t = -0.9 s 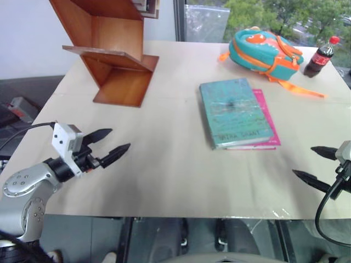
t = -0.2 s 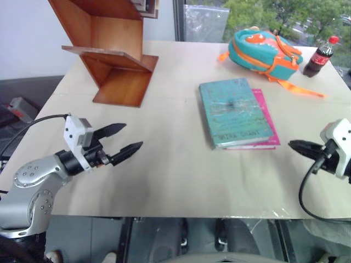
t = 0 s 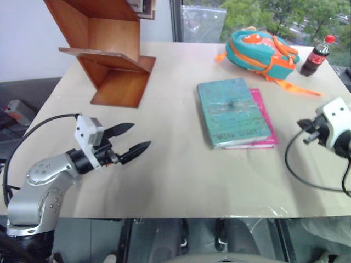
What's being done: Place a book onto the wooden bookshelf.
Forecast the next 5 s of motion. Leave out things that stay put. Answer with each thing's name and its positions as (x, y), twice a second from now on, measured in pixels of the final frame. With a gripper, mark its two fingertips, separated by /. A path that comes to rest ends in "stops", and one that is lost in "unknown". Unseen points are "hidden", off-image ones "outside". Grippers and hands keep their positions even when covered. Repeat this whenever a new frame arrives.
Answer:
teal book: (234, 113) (231, 113) (213, 116) (215, 117) (217, 118) (218, 118) (216, 118) (207, 105) (202, 39) (130, 33) (104, 36)
pink book: (243, 118) (241, 118) (226, 119) (228, 119) (229, 120) (230, 120) (230, 120) (230, 120) (230, 120) (230, 120) (226, 119)
left gripper: (134, 124)/(151, 141) (144, 121)/(159, 142) (148, 130)/(159, 158) (164, 126)/(169, 146) (181, 122)/(179, 133) (200, 116)/(194, 125) (204, 115)/(201, 122) (193, 105)/(191, 109) (179, 47)/(176, 51) (140, 36)/(138, 40) (113, 35)/(112, 43)
right gripper: (297, 122)/(301, 127) (263, 104)/(263, 108) (247, 107)/(248, 114) (257, 116)/(250, 132) (267, 126)/(252, 149) (272, 129)/(252, 158) (271, 127)/(249, 155) (270, 123)/(248, 152) (262, 114)/(242, 143) (255, 103)/(235, 133) (250, 75)/(227, 110)

